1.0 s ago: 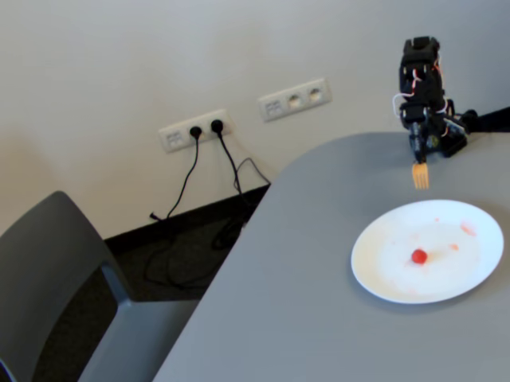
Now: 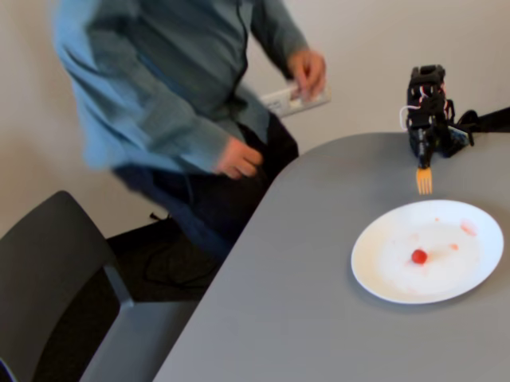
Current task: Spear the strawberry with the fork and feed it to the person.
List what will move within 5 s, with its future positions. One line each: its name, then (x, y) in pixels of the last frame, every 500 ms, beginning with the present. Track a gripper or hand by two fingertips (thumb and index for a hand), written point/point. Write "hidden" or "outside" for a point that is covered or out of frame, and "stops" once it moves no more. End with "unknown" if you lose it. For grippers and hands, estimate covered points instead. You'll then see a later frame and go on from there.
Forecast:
red strawberry: (419, 256) (419, 256) (419, 256) (419, 256) (419, 256) (419, 256) (419, 256) (419, 244) (420, 228) (420, 212) (359, 158)
small orange fork: (424, 178) (423, 189) (426, 231) (419, 232) (413, 234) (424, 232) (422, 232) (420, 222) (419, 210) (418, 197) (366, 145)
black robot gripper: (423, 169)/(426, 167) (422, 181)/(425, 179) (425, 222)/(427, 220) (418, 223)/(420, 222) (411, 225)/(413, 223) (422, 224)/(425, 222) (421, 224)/(423, 223) (419, 214)/(421, 213) (418, 202)/(420, 200) (416, 190)/(419, 188) (368, 137)/(372, 138)
hand on the left: (304, 92)/(308, 99) (312, 138)/(308, 149) (249, 242)/(245, 257) (225, 256)/(228, 262) (200, 269)/(211, 266) (205, 254)/(210, 265) (214, 252)/(209, 262) (218, 246)/(211, 256) (220, 238)/(213, 248) (223, 229)/(215, 241) (238, 219)/(229, 229)
hand on the right: (261, 159)/(255, 173) (252, 263)/(260, 250) (232, 291)/(243, 293) (279, 302)/(285, 312) (326, 312)/(328, 330) (337, 315)/(336, 334) stops

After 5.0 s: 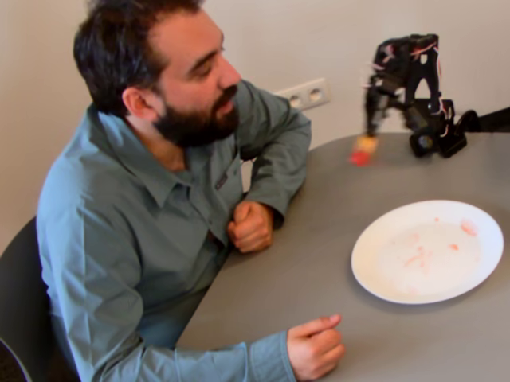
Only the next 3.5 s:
red strawberry: (359, 158) (307, 162) (298, 163) (278, 168) hidden hidden hidden hidden
small orange fork: (366, 145) (319, 152) (311, 154) (292, 158) (282, 148) (398, 151) (402, 165) (404, 173)
black robot gripper: (368, 137)/(372, 138) (324, 145)/(328, 148) (316, 147)/(320, 151) (297, 150)/(301, 154) (291, 140)/(295, 145) (399, 141)/(402, 140) (402, 155)/(405, 154) (404, 163)/(407, 162)
hand on the left: (238, 219)/(229, 229) (241, 221)/(233, 230) (246, 221)/(238, 231) (243, 222)/(236, 231) (241, 223)/(233, 232) (263, 220)/(261, 231) (238, 221)/(244, 226) (222, 221)/(234, 223)
hand on the right: (339, 318)/(339, 336) (341, 319)/(340, 336) (343, 321)/(341, 337) (300, 314)/(302, 288) (328, 307)/(330, 318) (265, 273)/(277, 277) (226, 245)/(239, 259) (203, 228)/(217, 248)

